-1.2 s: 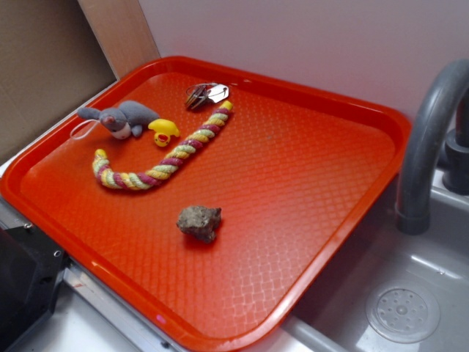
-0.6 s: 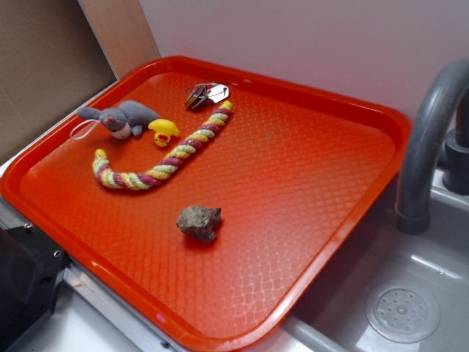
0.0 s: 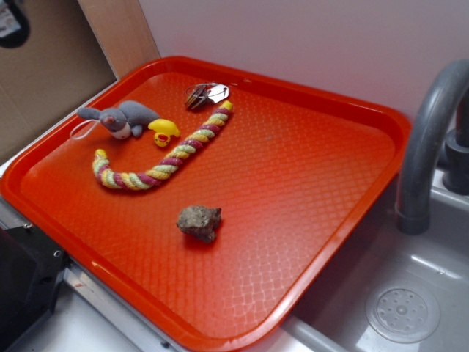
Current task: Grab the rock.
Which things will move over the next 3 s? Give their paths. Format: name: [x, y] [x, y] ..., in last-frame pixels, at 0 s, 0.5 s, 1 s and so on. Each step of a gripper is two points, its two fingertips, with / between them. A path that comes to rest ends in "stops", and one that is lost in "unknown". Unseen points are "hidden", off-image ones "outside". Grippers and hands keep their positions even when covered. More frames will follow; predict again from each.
robot's right gripper: [23, 3]/[33, 24] [89, 32]/[79, 67] [127, 113]/[123, 165] [179, 154]/[183, 205] [214, 203]/[211, 254] [212, 210]/[210, 249] [185, 164]/[189, 194]

